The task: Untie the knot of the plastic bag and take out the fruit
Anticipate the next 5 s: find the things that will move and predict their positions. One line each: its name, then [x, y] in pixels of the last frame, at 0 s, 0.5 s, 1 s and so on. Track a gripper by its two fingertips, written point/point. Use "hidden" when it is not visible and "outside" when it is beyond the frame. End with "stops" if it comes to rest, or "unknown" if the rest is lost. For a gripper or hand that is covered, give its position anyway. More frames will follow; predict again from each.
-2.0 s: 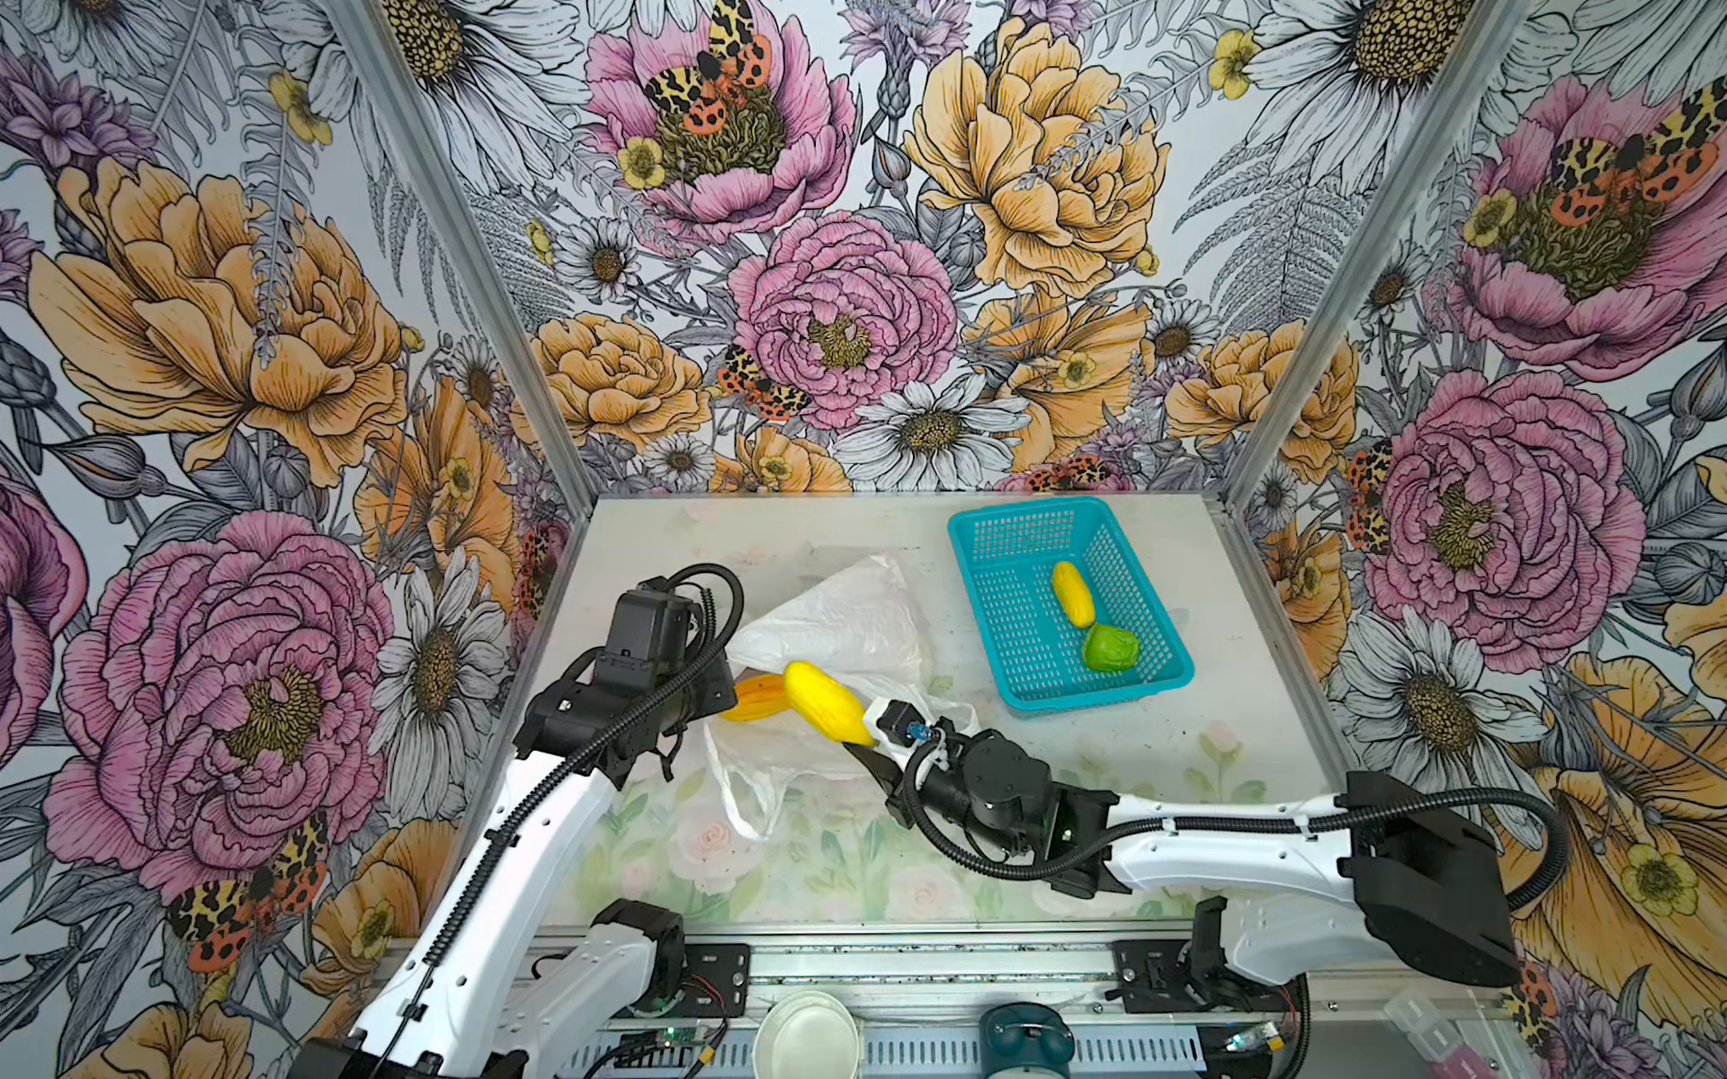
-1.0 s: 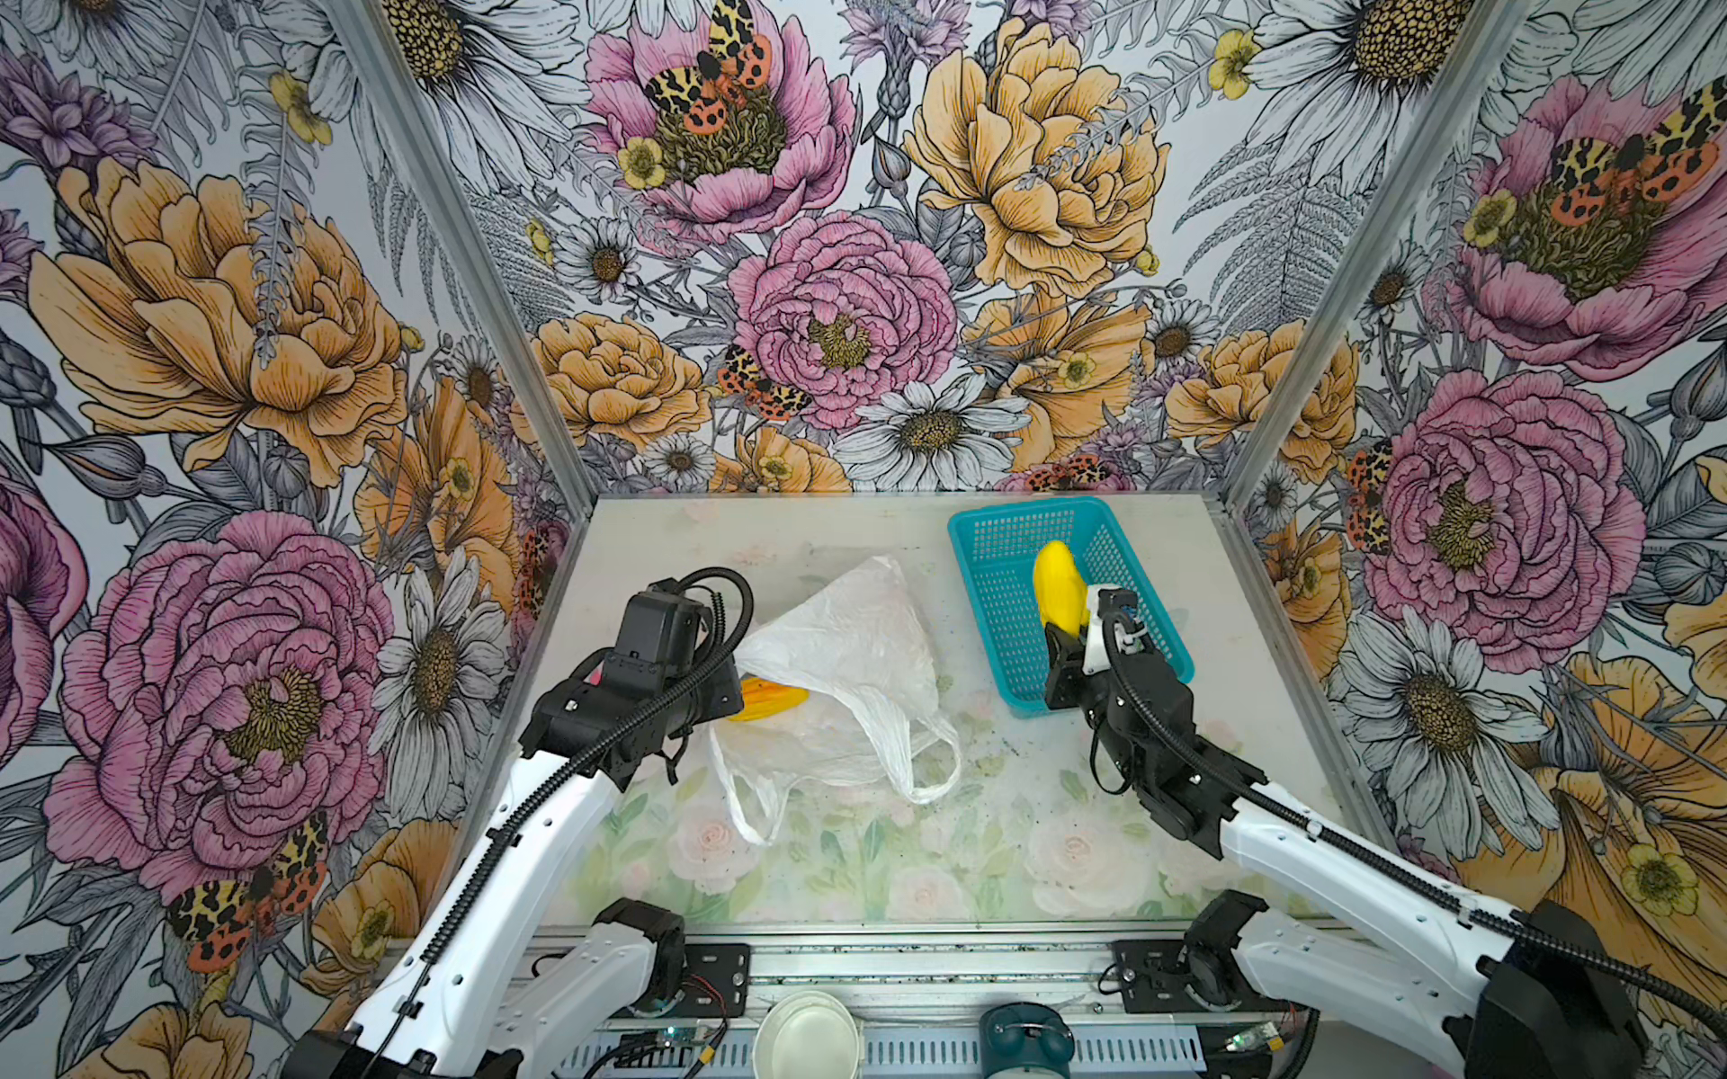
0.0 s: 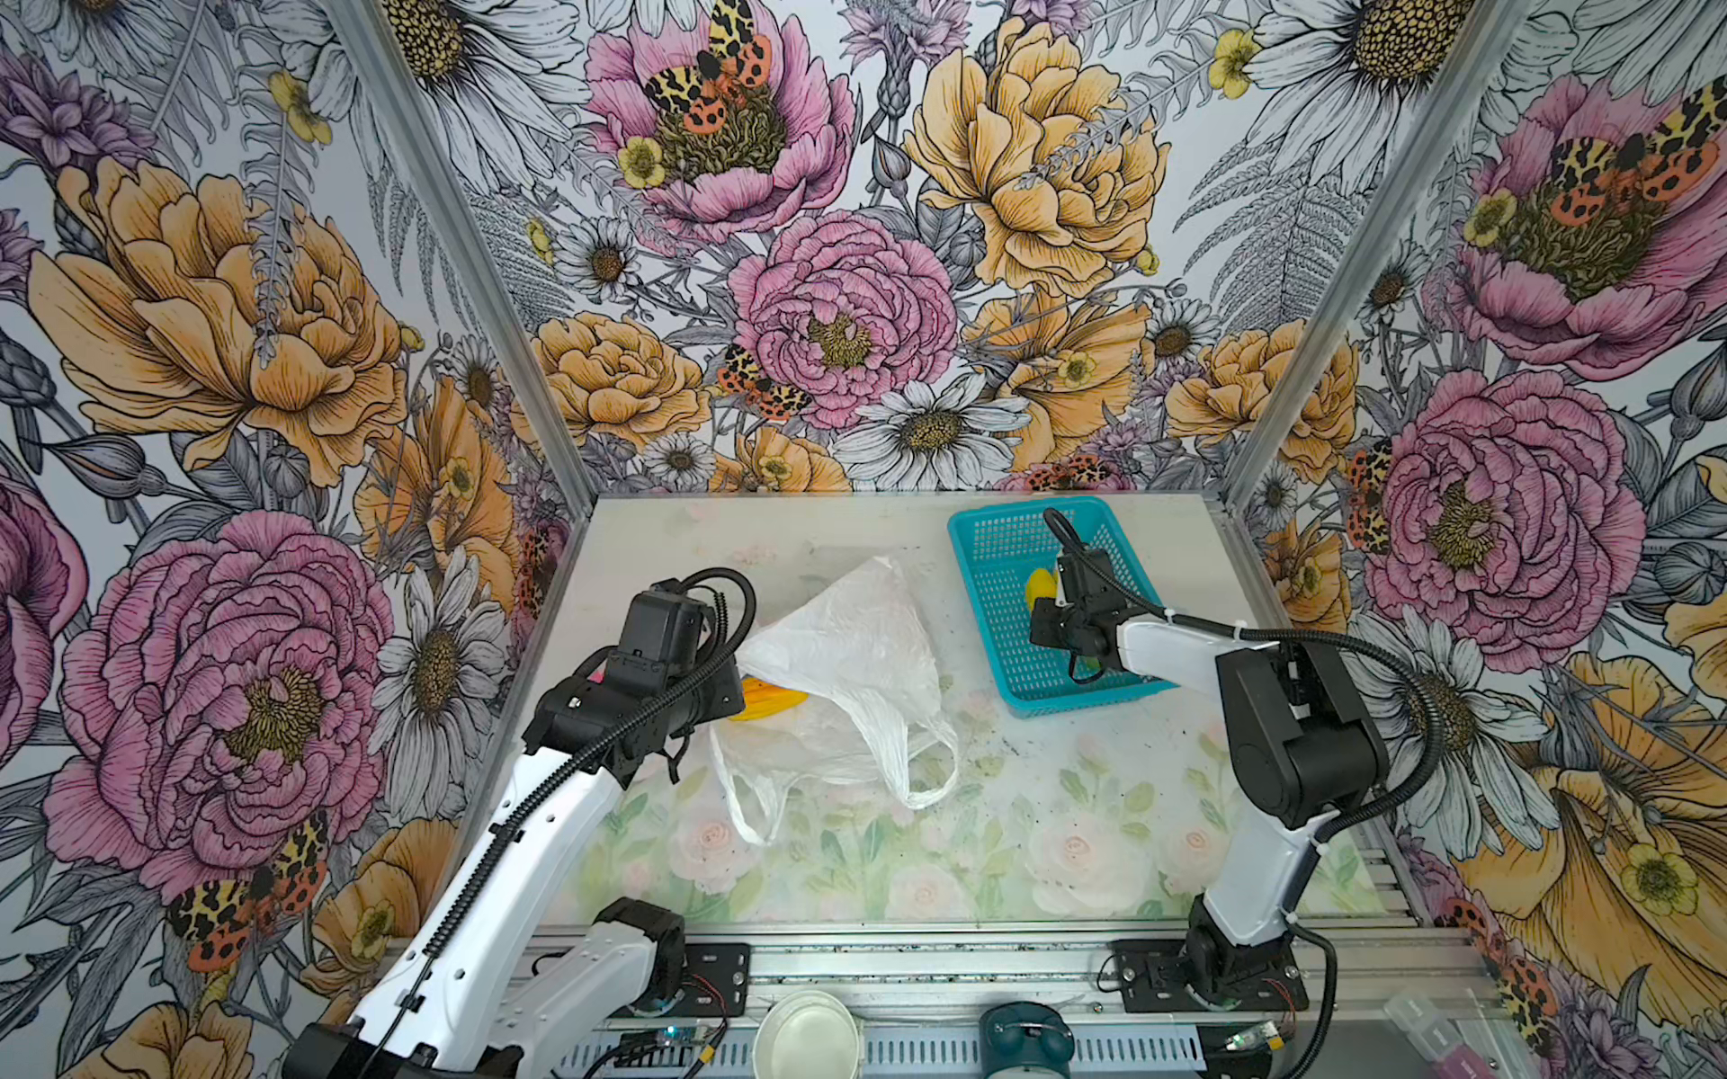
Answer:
robot's right gripper: [1035, 620]/[1050, 623] [1036, 609]/[1064, 615] [1034, 611]/[1076, 620] [1003, 601]/[1048, 596] [863, 733]/[898, 686] [796, 777]/[817, 739] [777, 733]/[797, 710] [736, 793]/[765, 752] [751, 733]/[787, 704] [759, 723]/[803, 689] [751, 708]/[798, 671]

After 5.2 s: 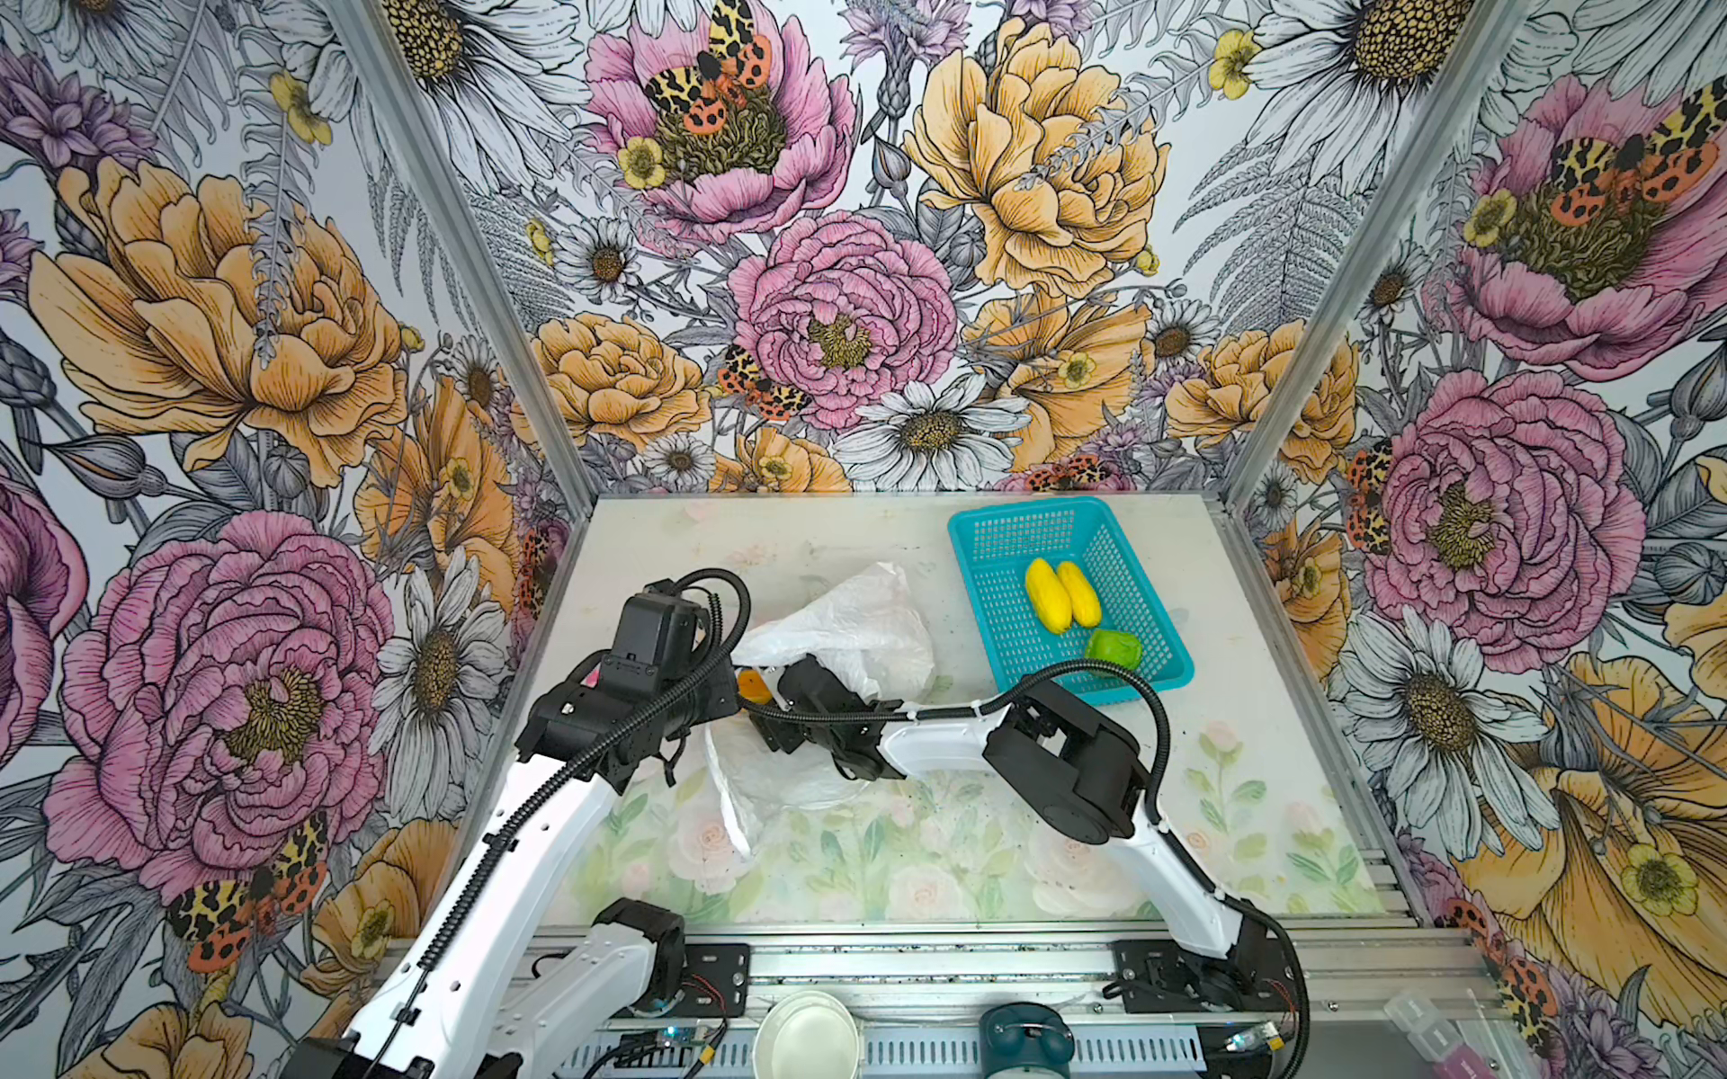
white plastic bag: [820, 691] [819, 691] [818, 691] [813, 693] [806, 696] [803, 703] [797, 721] [793, 723] [802, 729] stops
orange-yellow papaya: [761, 691] [760, 693] [758, 696] [768, 702] [800, 705] [876, 688] [918, 670] [883, 697] [1031, 619] [1026, 593] [1013, 594]
robot's right gripper: [750, 709]/[788, 678] [749, 734]/[772, 710] [738, 712]/[772, 682] [760, 726]/[779, 708] [808, 726]/[827, 706] [888, 709]/[909, 689] [911, 699]/[932, 681] [883, 718]/[903, 695] [1049, 629]/[1076, 625] [1021, 592]/[1043, 593] [1003, 595]/[1024, 597]

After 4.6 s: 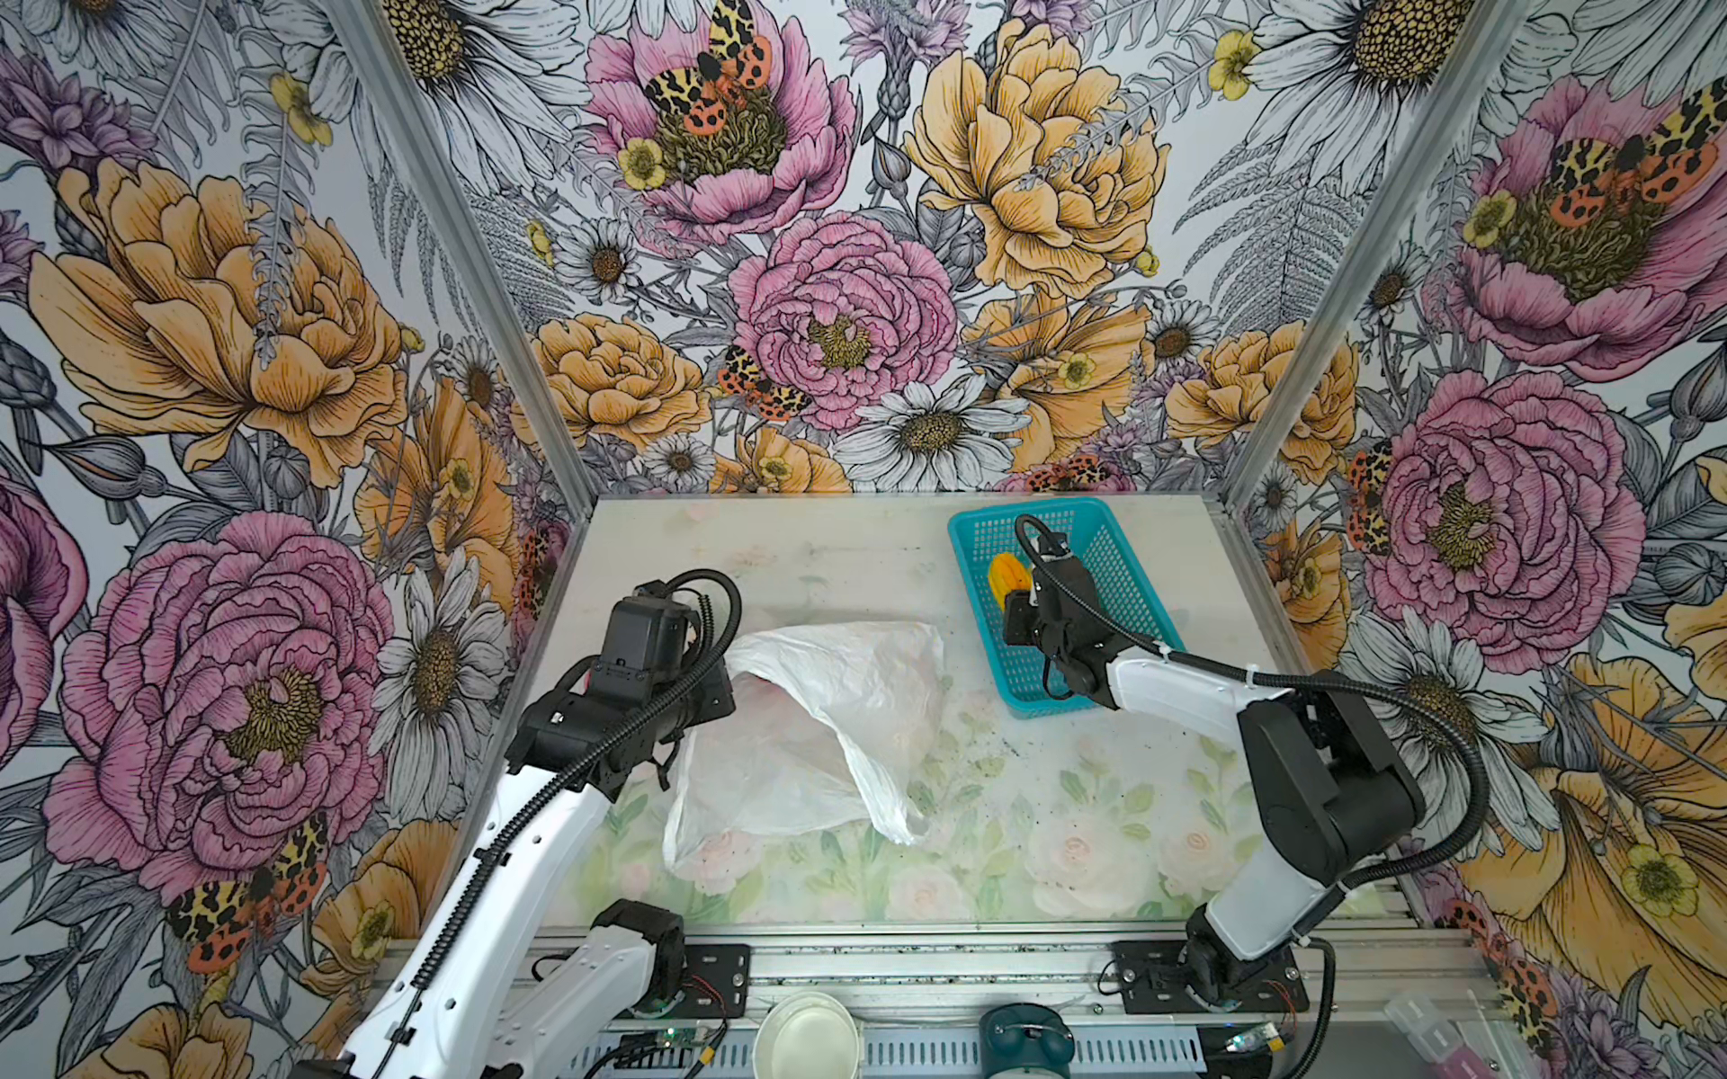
robot's right gripper: [1009, 598]/[1030, 599] [1009, 596]/[1029, 599] [999, 588]/[1039, 593] [980, 564]/[1029, 561] [865, 669]/[909, 613] [800, 751]/[824, 692] [774, 784]/[789, 745] [779, 755]/[795, 724] [756, 798]/[772, 758] [724, 828]/[735, 793] [810, 730]/[831, 694]

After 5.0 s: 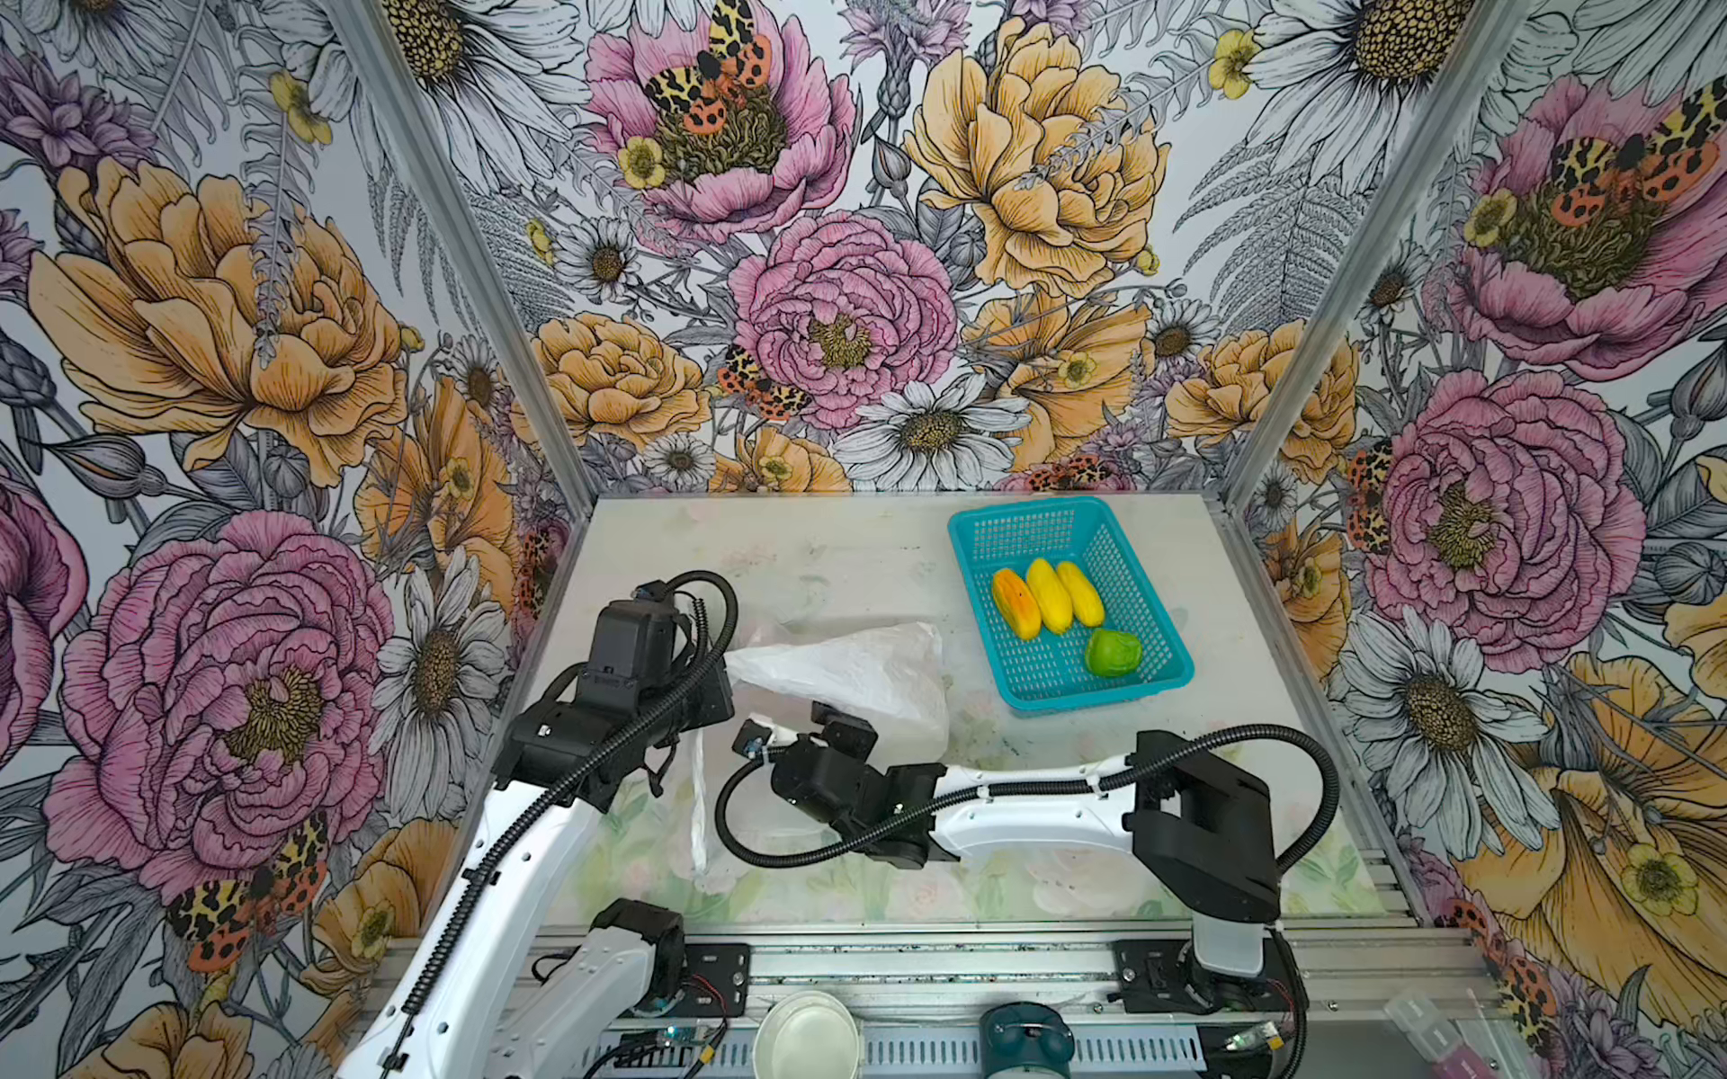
white plastic bag: [812, 731] [806, 716] [811, 705] [817, 701] stops
yellow lemon: hidden hidden [837, 696] [838, 696] [860, 698] [874, 699] stops
robot's right gripper: [801, 739]/[821, 702] [867, 638]/[868, 637] [855, 643]/[870, 631] [781, 760]/[807, 718] [756, 724]/[800, 684] [749, 704]/[800, 672] [760, 690]/[789, 675] [799, 702]/[823, 689] [758, 699]/[816, 669] [743, 670]/[804, 647] [760, 673]/[795, 660]

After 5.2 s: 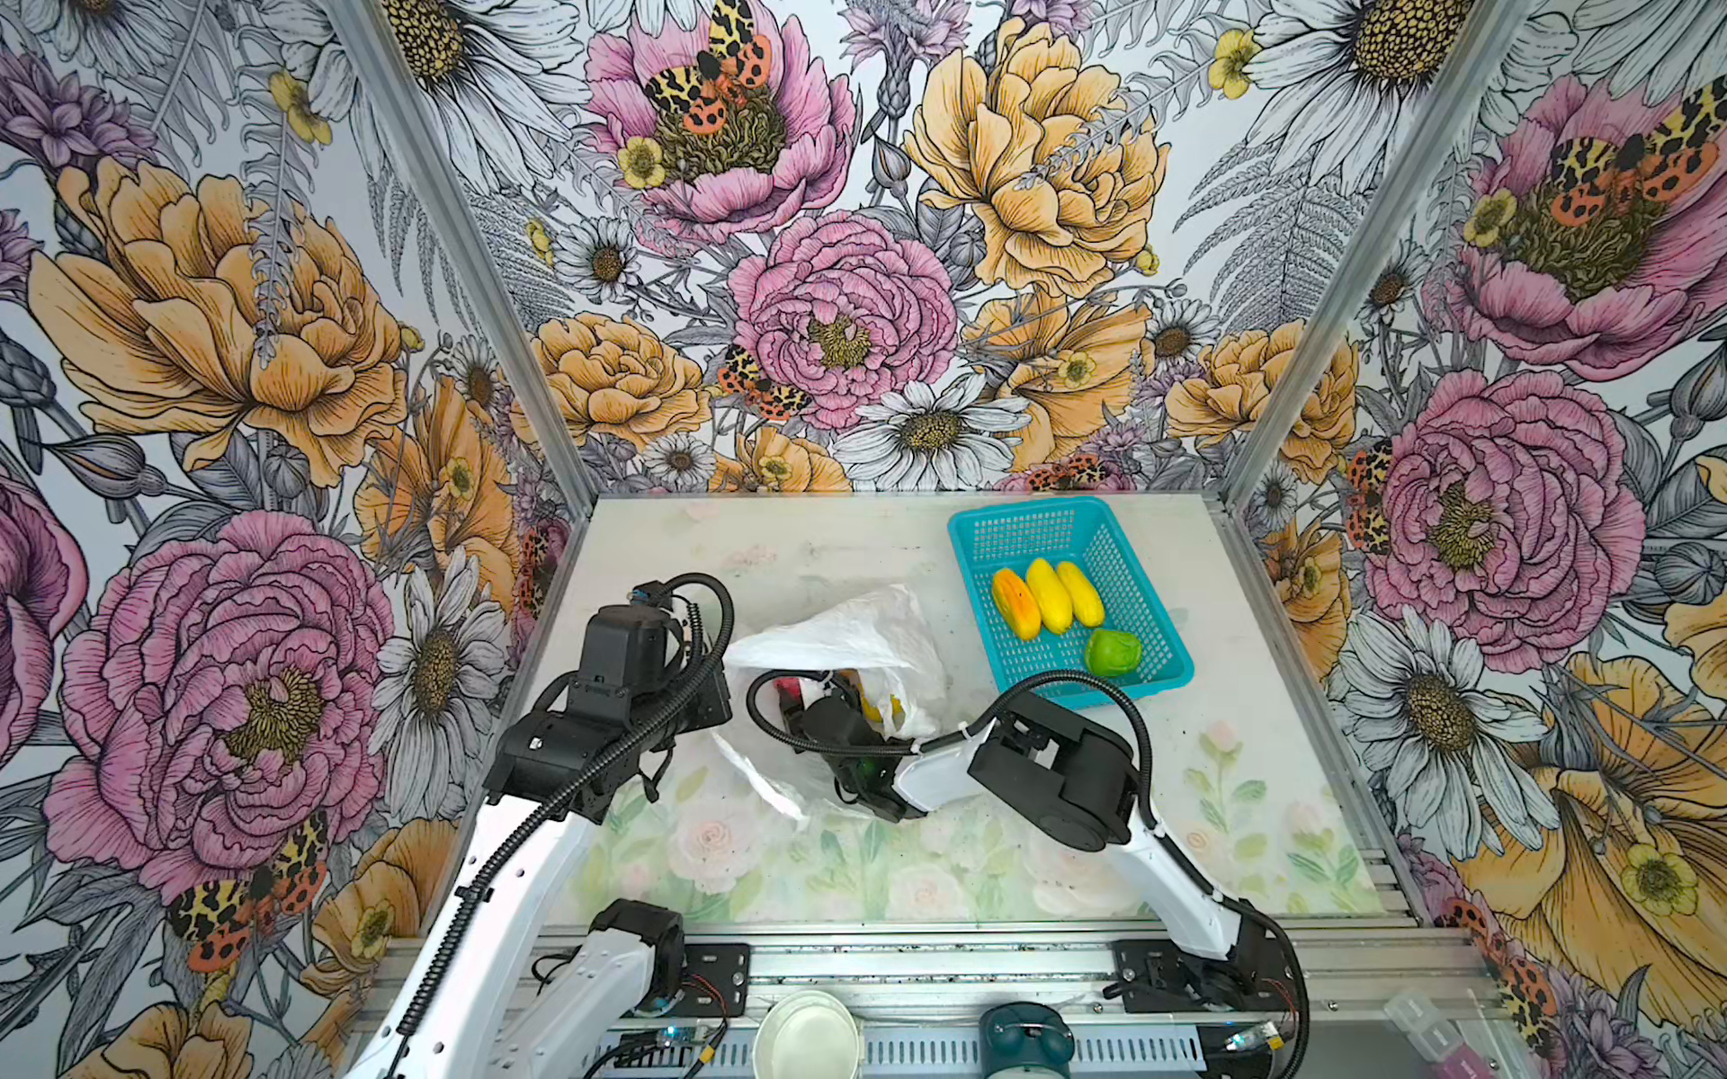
white plastic bag: [831, 696] [834, 696] [837, 696] [841, 696] [853, 701] [850, 717] [848, 727] [861, 737] stops
round pink-red fruit: [793, 688] [807, 685] [874, 672] [940, 659] [936, 666] [871, 709] [1020, 654] [1094, 609] [1065, 611] [1064, 636] [1066, 661]
yellow lemon: [877, 701] hidden hidden [885, 704] [907, 726] [895, 744] [890, 750] hidden hidden hidden hidden
robot's right gripper: [783, 685]/[817, 671] [798, 699]/[833, 681] [830, 709]/[867, 684] [910, 672]/[951, 651] [917, 677]/[955, 653] [817, 743]/[846, 700] [1017, 656]/[1057, 630] [1075, 593]/[1116, 597] [1044, 619]/[1077, 628] [1052, 626]/[1084, 639] [1070, 597]/[1120, 620]

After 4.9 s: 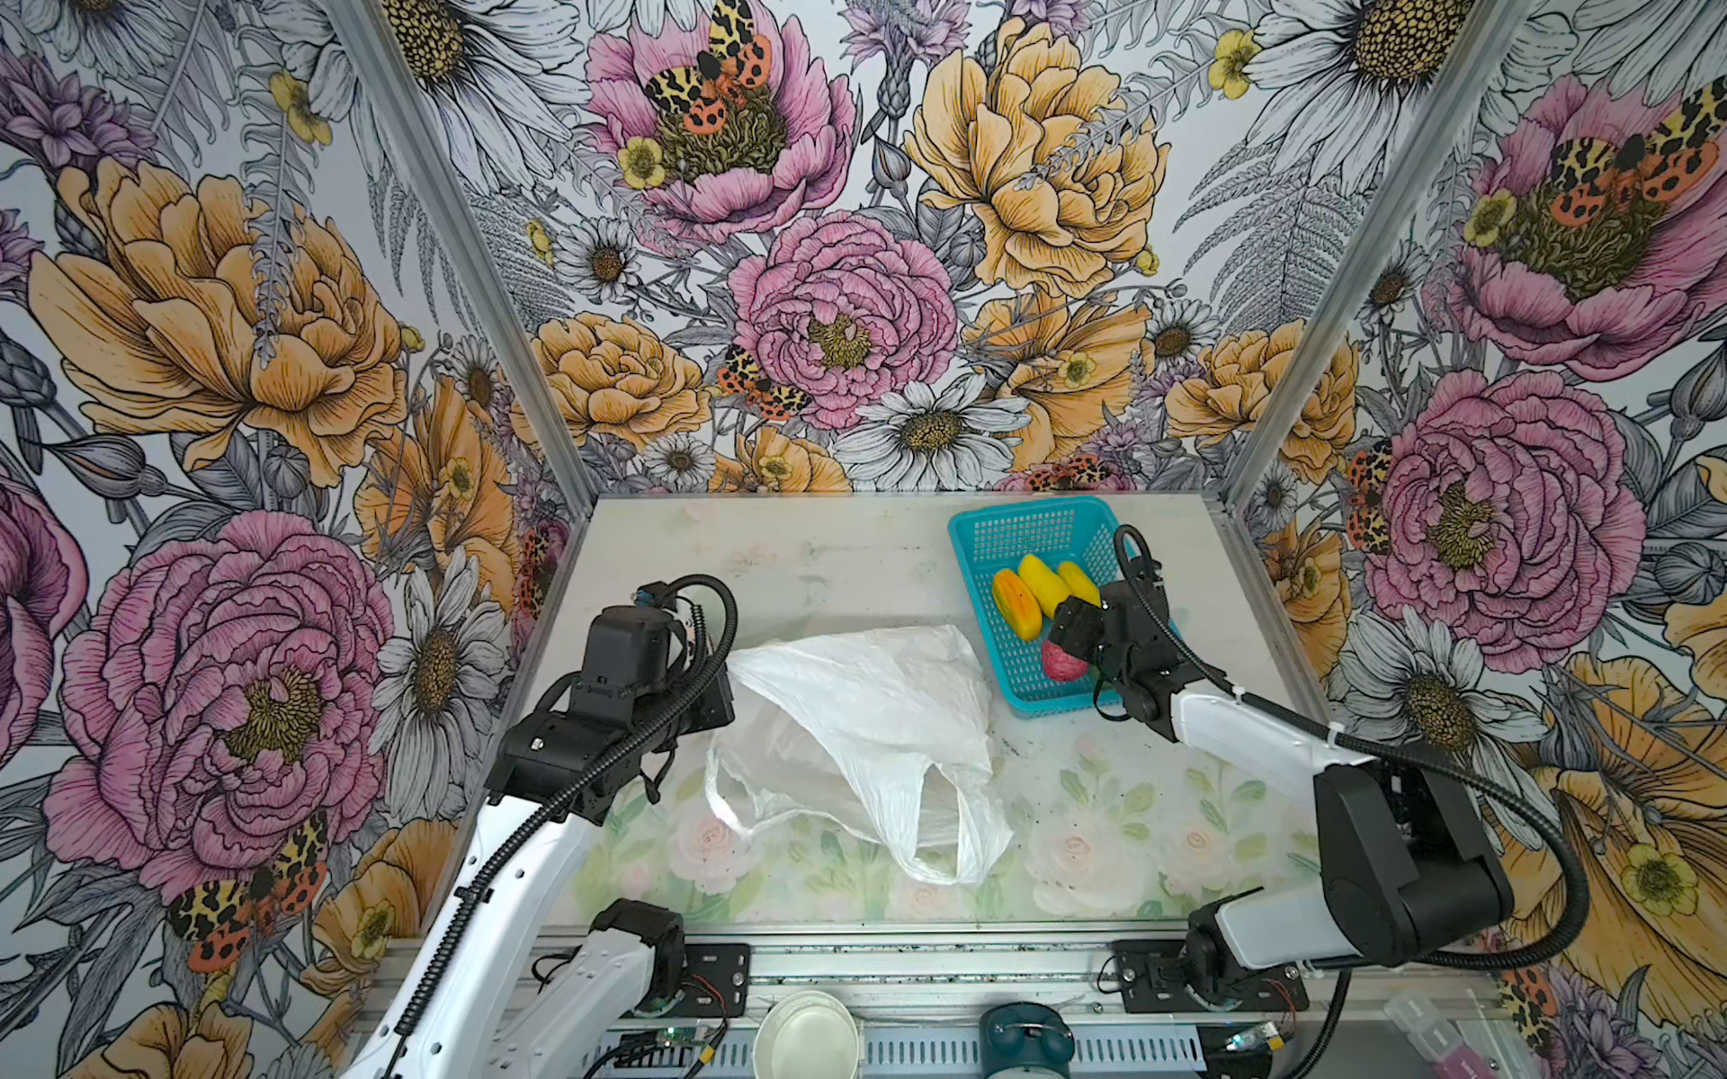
white plastic bag: [861, 739] [859, 741] [853, 747] [850, 747] [842, 725] [840, 641] [846, 673] [840, 704] stops
yellow lemon: hidden hidden hidden hidden [888, 739] [846, 692] [816, 688] [816, 698] stops
small yellow fruit: hidden hidden hidden hidden [858, 691] [811, 655] hidden hidden [788, 645] stops
small orange fruit: hidden hidden hidden hidden hidden [869, 664] [847, 658] stops
robot's left gripper: [723, 679]/[725, 679] [726, 685]/[728, 685] [726, 687]/[728, 687] [714, 684]/[716, 684] [736, 673]/[738, 672] [746, 532]/[748, 531] [749, 651]/[751, 651] [748, 656]/[750, 656] [749, 644]/[751, 643] [748, 642]/[750, 641] [762, 655]/[764, 655]
robot's right gripper: [1059, 608]/[1108, 630] [1070, 586]/[1112, 592] [838, 756]/[866, 713] [804, 762]/[860, 702] [901, 639]/[902, 638] [912, 543]/[914, 542] [921, 634]/[923, 633] [914, 702]/[953, 674] [796, 775]/[820, 747] [803, 741]/[844, 711] [801, 724]/[851, 694]

